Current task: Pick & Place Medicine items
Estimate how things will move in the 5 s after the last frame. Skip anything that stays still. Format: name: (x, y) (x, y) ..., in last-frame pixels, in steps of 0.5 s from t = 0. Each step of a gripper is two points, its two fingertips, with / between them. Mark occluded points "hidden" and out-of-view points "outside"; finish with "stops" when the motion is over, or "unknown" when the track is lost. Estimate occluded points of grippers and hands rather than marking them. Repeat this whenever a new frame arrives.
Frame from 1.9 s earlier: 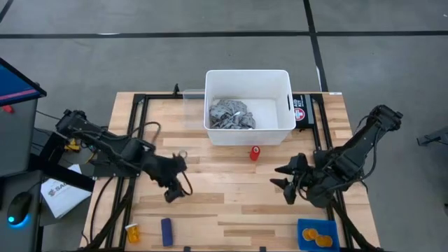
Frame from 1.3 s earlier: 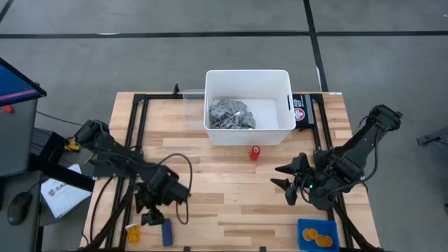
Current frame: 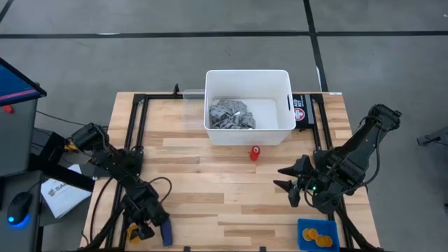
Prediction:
orange pill bottle with white cap: (132, 233) (133, 235) hidden hidden hidden (140, 237) (146, 237) stops
robot's left gripper: (122, 233)/(127, 242) (124, 231)/(129, 240) (154, 234)/(158, 241) (140, 239)/(139, 250) (145, 233)/(144, 246) (148, 233)/(147, 246) (157, 222)/(159, 234) (156, 219)/(160, 228) (153, 209)/(160, 221) (138, 220)/(152, 229) (141, 226)/(155, 235)
robot's right gripper: (273, 181)/(278, 171) (274, 181)/(278, 172) (274, 181)/(278, 172) (275, 183)/(279, 173) (275, 181)/(280, 172) (276, 182)/(280, 173) (276, 183)/(281, 174) (278, 185)/(282, 176) (278, 185)/(282, 176) (281, 186)/(285, 176) (285, 185)/(289, 176)

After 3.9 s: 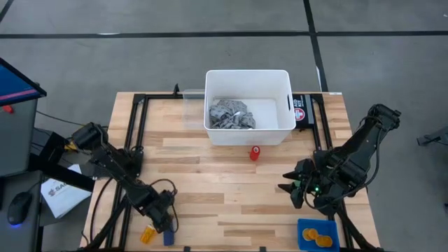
orange pill bottle with white cap: (148, 235) (148, 235) (148, 235) (148, 235) (148, 235) (153, 229) (179, 193) (211, 151) (221, 131) (228, 128) (227, 127)
robot's left gripper: (155, 210)/(161, 221) (142, 218)/(156, 226) (140, 225)/(154, 234) (143, 226)/(155, 233) (145, 227)/(154, 232) (149, 226)/(158, 230) (173, 185)/(181, 186) (210, 143)/(213, 140) (219, 126)/(220, 123) (225, 123)/(226, 121) (225, 123)/(226, 120)
robot's right gripper: (278, 185)/(282, 176) (280, 186)/(284, 177) (285, 184)/(289, 175) (285, 185)/(289, 176) (285, 184)/(290, 175) (285, 184)/(290, 175) (281, 176)/(286, 168) (262, 165)/(268, 155) (245, 147)/(250, 136) (231, 143)/(237, 131) (230, 136)/(236, 124)

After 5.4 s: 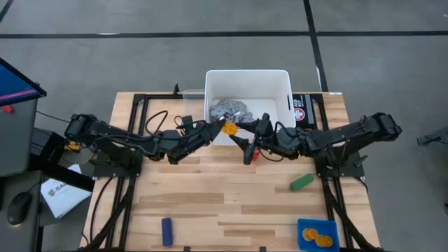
orange pill bottle with white cap: (227, 126) (227, 125) (231, 122) (253, 151) (284, 201) (298, 222) (303, 225) (307, 228) stops
robot's left gripper: (225, 123)/(226, 120) (225, 123)/(226, 120) (222, 128)/(225, 126) (205, 137)/(210, 138) (202, 138)/(206, 140) (203, 139)/(207, 141) (203, 139)/(207, 140) (203, 139)/(207, 140) (203, 139)/(207, 142) (203, 147)/(206, 156) (202, 156)/(205, 166)
robot's right gripper: (230, 134)/(236, 123) (231, 132)/(235, 125) (232, 129)/(237, 122) (254, 151)/(258, 144) (288, 211)/(292, 204) (307, 229)/(311, 223) (317, 232)/(322, 225) (310, 231)/(314, 223) (314, 235)/(318, 226) (308, 218)/(311, 207) (302, 200)/(300, 189)

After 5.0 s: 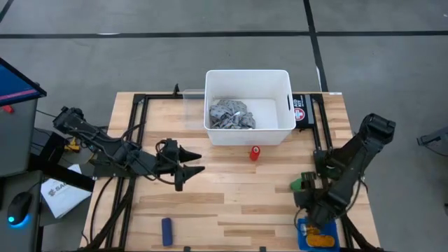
green bandage roll: (302, 182) hidden hidden hidden hidden hidden (232, 173) (231, 173) (230, 173) (228, 169) (228, 169)
robot's left gripper: (202, 156)/(205, 166) (202, 155)/(205, 165) (202, 155)/(205, 165) (202, 156)/(205, 166) (208, 167)/(210, 178) (223, 159)/(228, 170) (227, 161)/(230, 174) (227, 173)/(227, 187) (231, 165)/(231, 179) (232, 166)/(232, 173) (232, 168)/(232, 171)
robot's right gripper: (302, 200)/(300, 189) (299, 190)/(299, 180) (297, 184)/(296, 175) (292, 183)/(292, 177) (260, 191)/(260, 185) (230, 170)/(230, 164) (228, 171)/(228, 165) (230, 178)/(230, 172) (228, 175)/(227, 169) (225, 169)/(225, 164) (231, 169)/(230, 160)

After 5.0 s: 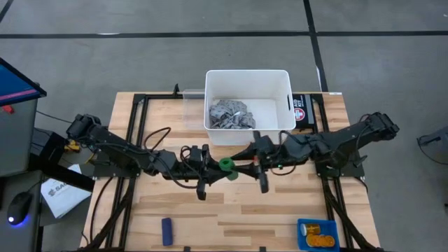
green bandage roll: (228, 169) (189, 138) (178, 111) (184, 100) (191, 99) (199, 105) (202, 110) stops
robot's left gripper: (232, 168)/(232, 171) (195, 142)/(195, 144) (173, 110)/(175, 111) (189, 104)/(190, 104) (192, 99)/(194, 102) (188, 91)/(194, 100) (183, 128)/(185, 139) (163, 200)/(153, 212) (167, 221)/(155, 231) (172, 227)/(162, 234) (173, 227)/(166, 234)
robot's right gripper: (231, 169)/(230, 160) (258, 166)/(258, 153) (268, 161)/(271, 150) (265, 161)/(269, 152) (264, 160)/(269, 152) (263, 157)/(269, 150) (264, 159)/(269, 151) (266, 167)/(270, 157) stops

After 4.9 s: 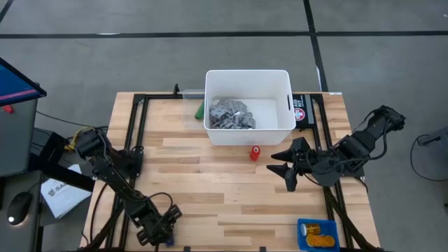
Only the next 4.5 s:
blue bandage roll: (167, 232) (179, 201) (186, 158) (189, 113) (193, 107) (198, 111) (201, 112) stops
robot's left gripper: (173, 228)/(165, 235) (182, 209)/(179, 216) (186, 156)/(190, 161) (188, 108)/(193, 108) (192, 109)/(197, 109) (193, 108)/(199, 108) (196, 99)/(204, 101) (182, 110)/(188, 121) (184, 122)/(190, 135) (187, 124)/(193, 137)
robot's right gripper: (267, 167)/(271, 157) (267, 167)/(271, 157) (268, 170)/(271, 160) (267, 165)/(271, 155) (266, 160)/(271, 151) (266, 160)/(271, 151) (266, 160)/(271, 151) (270, 167)/(277, 158) (255, 176)/(260, 166) (250, 166)/(254, 156)

